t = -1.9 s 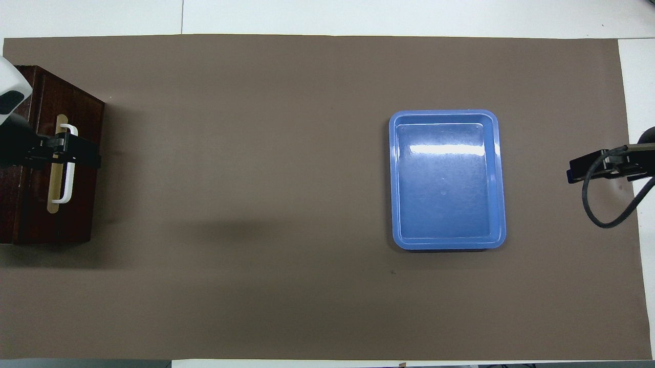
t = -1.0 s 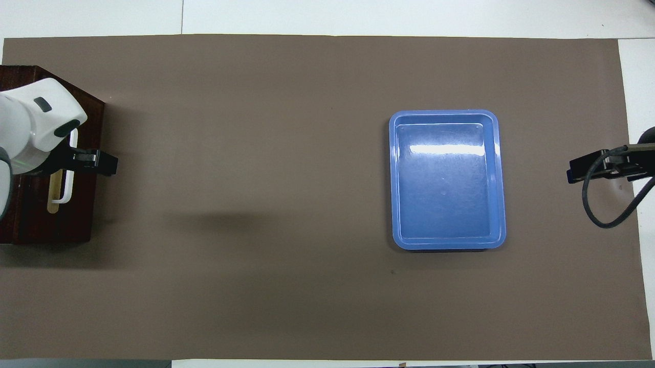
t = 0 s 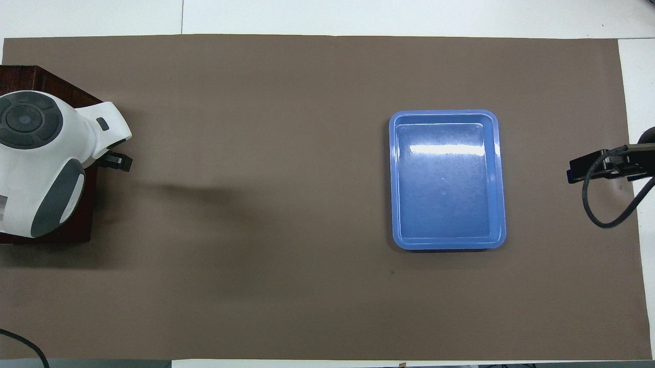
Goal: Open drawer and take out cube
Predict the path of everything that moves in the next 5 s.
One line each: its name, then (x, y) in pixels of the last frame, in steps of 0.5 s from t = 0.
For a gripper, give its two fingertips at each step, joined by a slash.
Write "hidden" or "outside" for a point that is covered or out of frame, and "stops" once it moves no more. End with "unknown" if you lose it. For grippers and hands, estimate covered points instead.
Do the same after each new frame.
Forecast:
wooden drawer with white handle: (47, 160) (47, 160) (47, 160) (49, 160) (55, 160) (65, 159) (77, 160) stops
yellow cube: hidden hidden hidden hidden hidden (64, 157) (87, 157) hidden (91, 157) stops
robot's left gripper: (112, 161)/(64, 149) (102, 160)/(55, 151) (104, 161)/(57, 151) (115, 169)/(72, 159) (131, 168)/(89, 157) (160, 170)/(119, 159) (174, 174)/(133, 162) (158, 162)/(112, 148) (133, 140)/(80, 142) (91, 129)/(51, 162) (77, 138)/(60, 180)

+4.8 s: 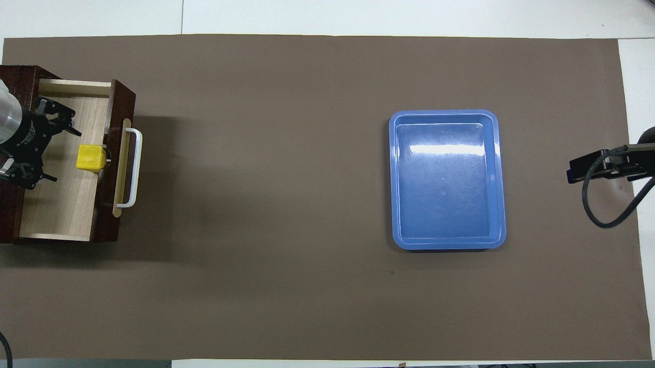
yellow cube: (91, 157) (91, 157) (91, 157) (91, 157) (91, 159) (89, 157) (95, 131) (208, 139) (263, 157) (268, 161) (272, 164)
robot's left gripper: (74, 135)/(51, 177) (73, 136)/(62, 178) (80, 139)/(72, 180) (87, 144)/(79, 185) (88, 153)/(83, 181) (82, 148)/(83, 172) (81, 117)/(80, 144) (206, 130)/(209, 157) (252, 146)/(256, 172) (259, 150)/(263, 176) (262, 153)/(266, 178)
robot's right gripper: (628, 174)/(572, 176) (628, 174)/(572, 176) (628, 174)/(572, 176) (626, 174)/(570, 176) (625, 174)/(569, 177) (611, 179)/(557, 176) (524, 201)/(485, 170) (396, 199)/(375, 156) (331, 199)/(321, 157) (300, 191)/(294, 149) (287, 188)/(283, 145)

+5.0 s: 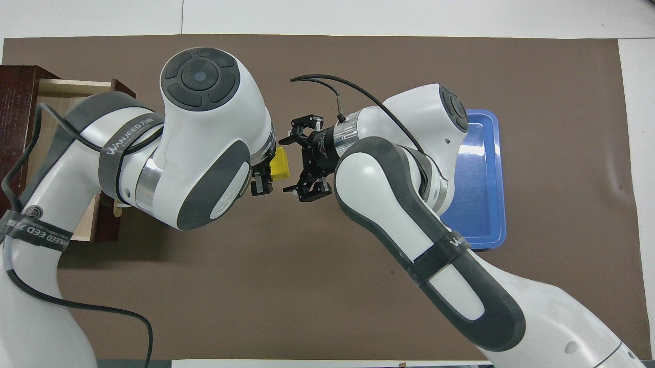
wooden drawer with white handle: (79, 160) (79, 160) (79, 160) (79, 160) (79, 160) (79, 160) (79, 160) (79, 160) (79, 160) (57, 160) (44, 159)
yellow cube: (272, 164) (273, 164) (274, 165) (275, 166) (276, 164) (290, 154) (366, 118) (416, 136) (426, 145) (425, 149) (423, 150)
robot's left gripper: (262, 153)/(266, 178) (263, 153)/(266, 178) (263, 153)/(266, 178) (263, 155)/(267, 180) (263, 154)/(267, 181) (257, 143)/(262, 187) (211, 145)/(209, 188) (160, 159)/(156, 200) (122, 154)/(115, 195) (79, 149)/(65, 188) (53, 147)/(36, 187)
robot's right gripper: (287, 188)/(282, 145) (281, 190)/(276, 147) (282, 190)/(277, 148) (279, 182)/(276, 157) (279, 181)/(276, 156) (286, 175)/(283, 149) (368, 130)/(367, 106) (416, 154)/(413, 132) (425, 158)/(422, 138) stops

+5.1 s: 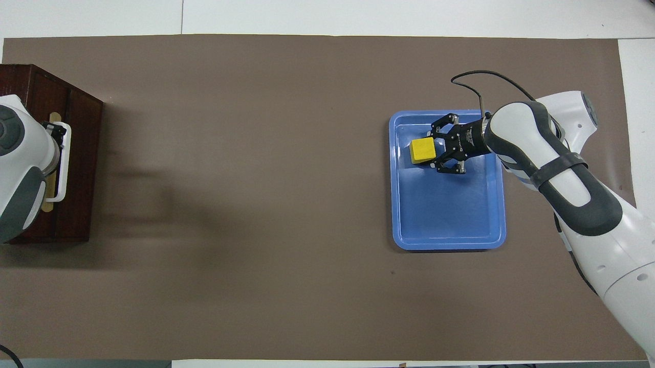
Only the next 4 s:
robot's left gripper: (56, 147)/(39, 187) (102, 140)/(88, 180) (135, 131)/(119, 177) (141, 155)/(96, 187) (105, 183)/(51, 191) (104, 177)/(50, 184) (104, 166)/(49, 169) (106, 168)/(52, 170) (112, 170)/(59, 172)
robot's right gripper: (422, 162)/(419, 142) (425, 169)/(421, 135) (431, 153)/(425, 116) (491, 150)/(466, 115) (578, 150)/(531, 139) (629, 194)/(571, 189) (637, 180)/(580, 180) (639, 186)/(580, 187) (638, 185)/(580, 186)

